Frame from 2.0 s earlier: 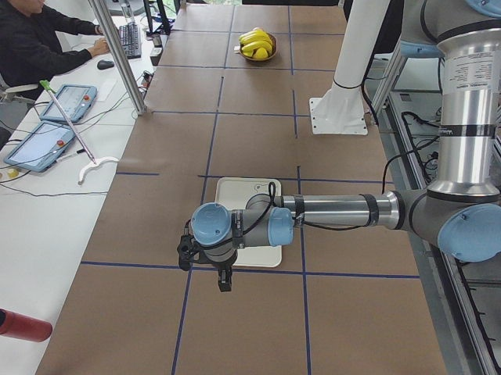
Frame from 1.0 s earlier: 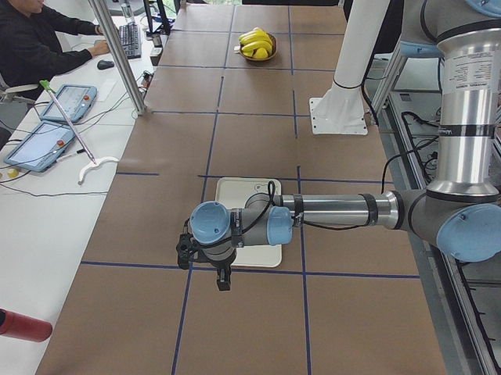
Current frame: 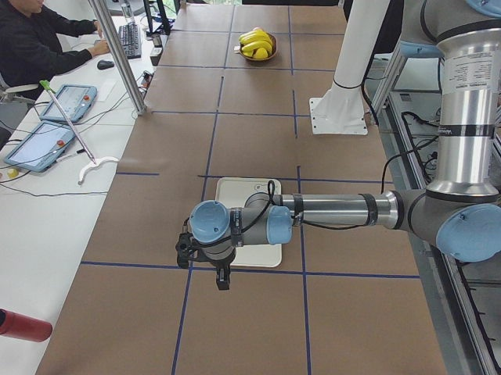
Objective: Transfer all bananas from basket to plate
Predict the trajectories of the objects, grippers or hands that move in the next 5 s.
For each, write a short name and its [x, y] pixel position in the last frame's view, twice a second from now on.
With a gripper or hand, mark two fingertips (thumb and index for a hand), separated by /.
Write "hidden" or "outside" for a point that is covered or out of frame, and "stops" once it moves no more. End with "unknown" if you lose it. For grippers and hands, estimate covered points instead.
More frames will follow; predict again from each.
robot's right gripper: outside outside [243, 7]/[240, 2] [248, 20]/[245, 15] [254, 31]/[251, 26] [258, 35]/[255, 30] [261, 41]/[257, 36] [260, 44]/[256, 40] [259, 46]/[255, 41] [262, 44]/[259, 39] [263, 44]/[260, 39]

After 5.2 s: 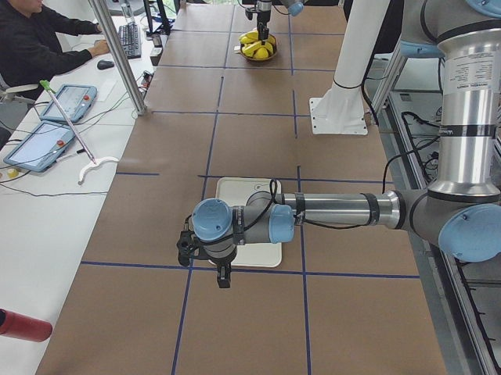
yellow banana: [258, 47] [258, 47] [258, 47] [258, 47] [255, 42] [251, 37] [249, 40] [249, 55] [254, 64] [258, 70] [260, 71]
robot's left gripper: [227, 280]/[228, 250] [227, 279]/[227, 250] [226, 279]/[227, 249] [225, 278]/[226, 248] [224, 277]/[225, 247] [216, 258]/[220, 229] [208, 201]/[214, 175] [212, 140]/[214, 117] [233, 89]/[228, 67] [249, 79]/[244, 59] [252, 78]/[247, 58]
robot's right gripper: [263, 44]/[260, 40] [263, 45]/[260, 41] [262, 46]/[260, 41] [262, 46]/[260, 43] [261, 37]/[259, 35] [255, 26]/[254, 26] [251, 39]/[250, 39] [254, 54]/[254, 54] [261, 64]/[261, 63] [263, 66]/[262, 66] [267, 70]/[266, 70]

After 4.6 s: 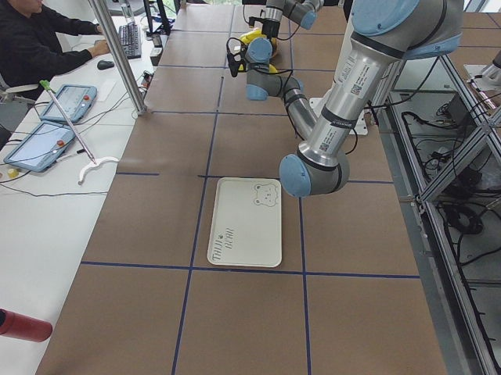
yellow banana: [259, 70] [260, 72] [262, 73] [262, 73] [261, 77] [254, 93] [242, 134] [236, 179] [236, 225] [236, 236] [237, 239]
human hand on the left: [103, 33]/[107, 33] [103, 33]/[107, 33] [103, 33]/[107, 33] [103, 33]/[107, 33] [103, 33]/[107, 33] [103, 33]/[107, 33] [103, 33]/[107, 33] [91, 23]/[95, 23] [69, 4]/[73, 3] [64, 1]/[67, 0] [63, 1]/[64, 0]
robot's left gripper: [251, 78]/[246, 58] [252, 79]/[248, 60] [258, 81]/[253, 62] [257, 78]/[254, 66] [255, 76]/[254, 70] [243, 96]/[241, 90] [230, 146]/[228, 140] [222, 209]/[221, 202] [226, 234]/[224, 227] [229, 239]/[227, 232] [226, 229]/[222, 210]
robot's right gripper: [263, 66]/[263, 66] [268, 71]/[267, 71] [268, 72]/[268, 71] [269, 72]/[268, 71] [269, 69]/[268, 68] [266, 63]/[266, 62] [261, 56]/[261, 51] [261, 53]/[261, 47] stops

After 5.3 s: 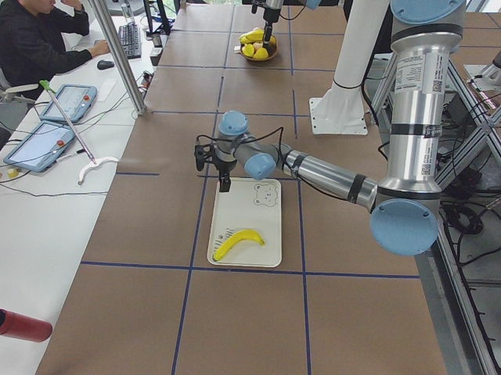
robot's left gripper: [222, 195]/[219, 175] [235, 152]/[231, 133] [241, 139]/[238, 120] [247, 131]/[244, 113] [248, 132]/[245, 113] [248, 132]/[245, 113] [248, 131]/[244, 113] [247, 131]/[244, 113] [247, 131]/[244, 113] [247, 132]/[244, 114] [245, 118]/[243, 99]
robot's right gripper: [264, 48]/[264, 42] [265, 40]/[264, 31] [262, 41]/[261, 29] [261, 35]/[259, 23] [260, 37]/[258, 25] [262, 41]/[260, 29] [265, 42]/[263, 30] [266, 42]/[264, 33] [267, 37]/[266, 32] [270, 29]/[268, 24] [264, 40]/[262, 37]

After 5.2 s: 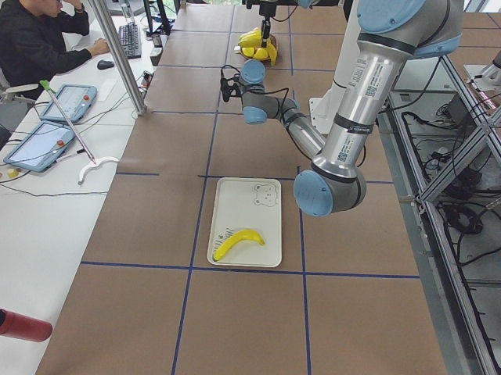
yellow banana: [261, 48] [268, 62] [273, 72] [275, 74] [275, 74] [275, 74] [268, 84] [259, 98] [249, 113] [245, 139] [244, 175]
human hand on the left: [64, 2]/[65, 0] [65, 2]/[65, 0] [65, 2]/[66, 0] [67, 4]/[68, 2] [82, 16]/[84, 16] [97, 29]/[101, 29] [102, 33]/[107, 33] stops
robot's left gripper: [244, 109]/[241, 89] [250, 86]/[245, 66] [258, 77]/[253, 57] [266, 78]/[261, 60] [267, 74]/[263, 60] [267, 74]/[263, 59] [265, 71]/[263, 63] [261, 71]/[259, 64] [246, 98]/[244, 92] [232, 149]/[230, 142] [232, 200]/[231, 193]
robot's right gripper: [264, 47]/[263, 45] [272, 62]/[271, 62] [278, 69]/[276, 69] [278, 70]/[277, 70] [278, 70]/[276, 70] [278, 70]/[276, 70] [278, 70]/[276, 70] [279, 66]/[276, 66] [275, 63]/[272, 63] [263, 53]/[263, 51] [256, 50]/[258, 45]

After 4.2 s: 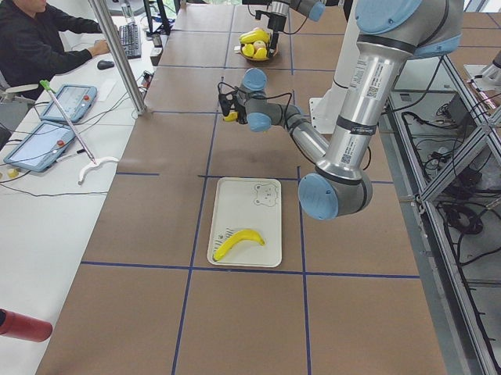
yellow banana: [245, 120] [244, 155] [244, 191] [243, 220] stops
robot's left gripper: [238, 119]/[236, 112] [232, 174]/[230, 167] [233, 213]/[232, 206] [234, 221]/[233, 214] [232, 221]/[230, 202] [230, 199]/[228, 178] [228, 181]/[225, 160] [230, 175]/[227, 154] stops
robot's right gripper: [270, 59]/[268, 58] [259, 51]/[260, 47] [255, 49]/[257, 44] [254, 49]/[256, 44] [253, 44]/[253, 38] [255, 34]/[253, 25] [259, 32]/[257, 22] [261, 37]/[258, 28] [261, 38]/[260, 32] stops

